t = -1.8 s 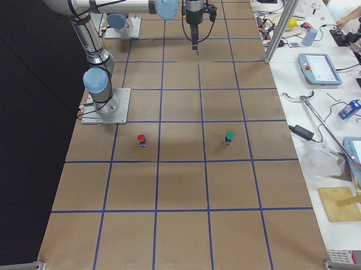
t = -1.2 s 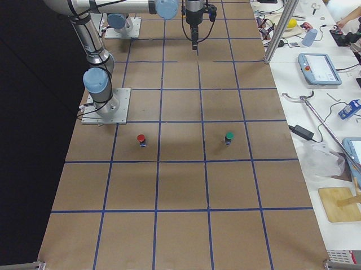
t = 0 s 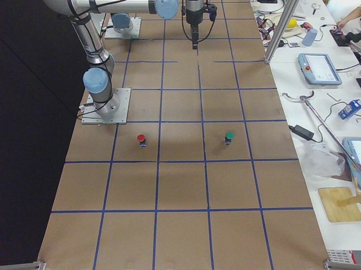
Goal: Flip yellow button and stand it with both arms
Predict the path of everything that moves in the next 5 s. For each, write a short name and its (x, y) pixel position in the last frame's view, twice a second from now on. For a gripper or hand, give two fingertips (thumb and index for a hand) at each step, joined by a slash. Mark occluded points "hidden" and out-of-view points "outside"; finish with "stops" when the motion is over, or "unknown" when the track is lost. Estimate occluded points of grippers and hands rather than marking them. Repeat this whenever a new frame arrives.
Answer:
robot's left gripper: outside outside/(186, 0) outside/(186, 5) (184, 2)/(187, 8) (182, 5)/(186, 10) (182, 6)/(185, 11) (182, 7)/(184, 11) (182, 7)/(184, 11) (182, 8)/(184, 12) (183, 9)/(184, 11) (185, 8)/(187, 10)

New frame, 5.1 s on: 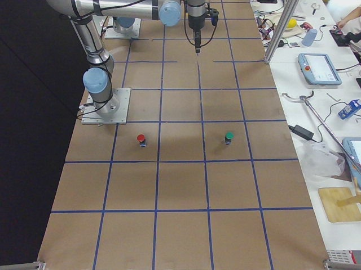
robot's left gripper: (186, 7)/(188, 9) (190, 7)/(193, 6) (195, 8)/(198, 6) (196, 9)/(200, 5) (194, 8)/(199, 2) (192, 11)/(197, 5) stops
robot's right gripper: (197, 42)/(198, 53) (197, 42)/(198, 53) (198, 42)/(197, 55) (202, 33)/(196, 50) (208, 22)/(199, 39) (205, 9)/(196, 26) (199, 5)/(190, 21) (199, 4)/(192, 18) (200, 4)/(194, 16) (200, 5)/(194, 16) (199, 6)/(195, 14)

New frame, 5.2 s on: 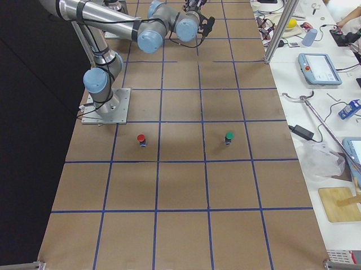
yellow push button: hidden hidden hidden hidden (192, 84) (194, 100) (194, 118) (192, 125) (189, 131) (188, 135) (188, 135)
robot's left gripper: (192, 10)/(197, 3) (187, 11)/outside (193, 14)/(203, 6) (199, 8)/(207, 7) outside/(195, 2) outside outside outside stops
robot's right gripper: (199, 6)/(195, 14) (200, 6)/(196, 14) (201, 19)/(197, 26) (194, 54)/(190, 60) (194, 74)/(188, 78) (199, 99)/(193, 102) (196, 124)/(188, 126) (192, 134)/(184, 134) stops

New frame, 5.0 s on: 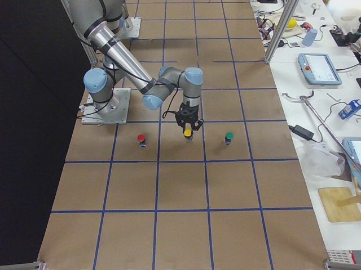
yellow push button: (188, 135) (188, 136) (186, 136) (183, 138) stops
human hand: outside outside (341, 29)/(337, 28) (343, 30)/(339, 29) (341, 27)/(338, 27) (339, 23)/(336, 23) stops
robot's right gripper: (191, 136)/(184, 134) (191, 136)/(185, 133) (189, 138)/(183, 134) (185, 138)/(179, 134) (182, 142)/(172, 135) (184, 138)/(172, 131) (187, 127)/(172, 119) (193, 112)/(173, 107) (199, 94)/(182, 97) (209, 73)/(197, 80) (209, 52)/(203, 62)

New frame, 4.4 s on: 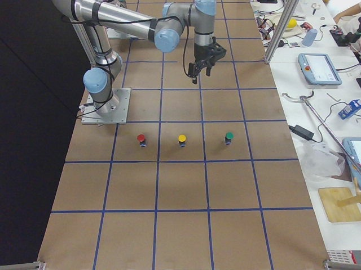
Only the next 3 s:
human hand: (337, 22)/(335, 22) (337, 22)/(335, 22) (337, 22)/(334, 21) (335, 15)/(330, 13) (339, 26)/(336, 25) stops
robot's right gripper: (208, 77)/(195, 84) (209, 54)/(203, 64) (206, 46)/(203, 57) (209, 39)/(207, 50) stops

